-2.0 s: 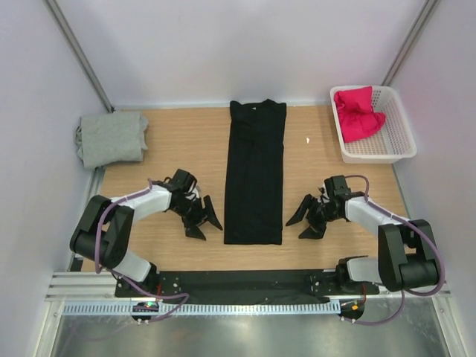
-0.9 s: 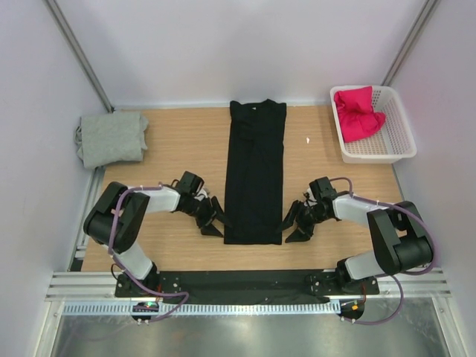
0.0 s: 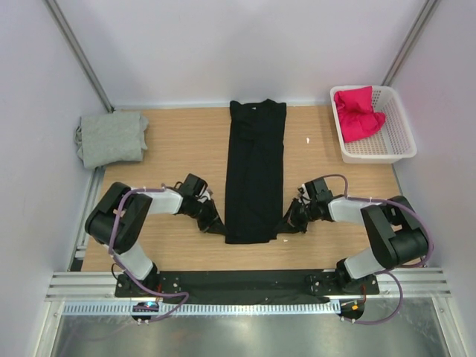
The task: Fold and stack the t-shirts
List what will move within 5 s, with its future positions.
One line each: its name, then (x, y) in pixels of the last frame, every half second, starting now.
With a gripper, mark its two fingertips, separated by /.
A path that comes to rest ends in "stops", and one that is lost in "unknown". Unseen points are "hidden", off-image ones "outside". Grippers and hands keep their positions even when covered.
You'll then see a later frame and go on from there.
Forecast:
black t-shirt: (255, 173) (257, 167) (259, 157) (262, 145) (263, 140) (263, 138) (263, 138) (263, 138) (263, 139) (264, 141) (257, 160)
robot's left gripper: (228, 233)/(228, 233) (230, 219)/(230, 219) (231, 196)/(231, 196) (238, 164)/(238, 164) (239, 143)/(241, 142) (225, 149)/(239, 143) (233, 176)/(245, 165) (246, 181)/(257, 170) (251, 178)/(253, 176) (248, 169)/(249, 169) (245, 172)/(245, 172)
robot's right gripper: (275, 230)/(275, 230) (283, 221)/(283, 221) (285, 196)/(285, 196) (285, 172)/(285, 172) (284, 134)/(285, 135) (292, 135)/(299, 139) (291, 166)/(298, 171) (291, 171)/(298, 176) (293, 171)/(294, 173) (296, 170)/(296, 170) (297, 174)/(297, 174)

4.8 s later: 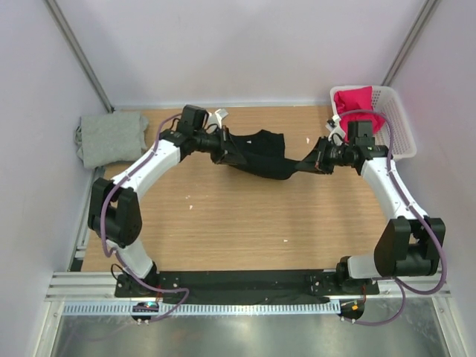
black t-shirt: (260, 154) (252, 167) (248, 152) (244, 141) (243, 142) (242, 166) (240, 177) (237, 166) stops
robot's left gripper: (246, 162)/(246, 162) (235, 201)/(235, 201) (228, 142)/(229, 142) (230, 133)/(230, 133) (225, 149)/(226, 149) (221, 188)/(221, 188) (218, 177)/(218, 177) (211, 147)/(220, 140) (195, 156)/(206, 147) (197, 167)/(207, 158) (207, 168)/(215, 159)
robot's right gripper: (297, 168)/(298, 168) (287, 192)/(288, 193) (276, 137)/(277, 138) (272, 131)/(272, 131) (278, 140)/(279, 141) (280, 182)/(280, 182) (272, 167)/(272, 167) (268, 134)/(276, 137) (256, 148)/(263, 151) (253, 163)/(261, 166) (253, 162)/(261, 166)

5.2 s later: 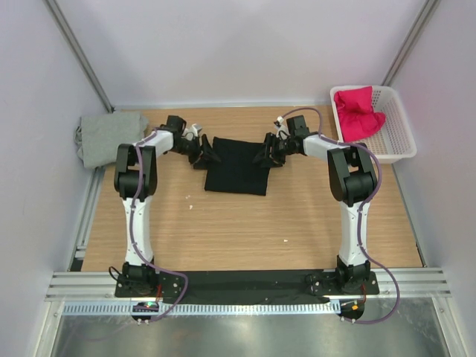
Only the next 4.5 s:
black t-shirt: (237, 167) (237, 167) (203, 154) (163, 134) (146, 127) (135, 126) (125, 127) (118, 130) (115, 138) (115, 138)
robot's left gripper: (215, 168)/(221, 162) (218, 165)/(218, 165) (190, 146)/(190, 146) (157, 124)/(158, 124) (144, 117)/(145, 118) (121, 114)/(122, 114) (111, 118)/(112, 118) (94, 122)/(95, 122) (75, 116)/(101, 118) (132, 82)/(161, 86)
robot's right gripper: (253, 163)/(261, 167) (261, 156)/(270, 158) (288, 150)/(300, 150) (302, 158)/(314, 160) (307, 157)/(318, 160) (309, 158)/(320, 161) (312, 159)/(323, 163) (316, 160)/(327, 165) (319, 159)/(330, 164) (336, 126)/(359, 132)

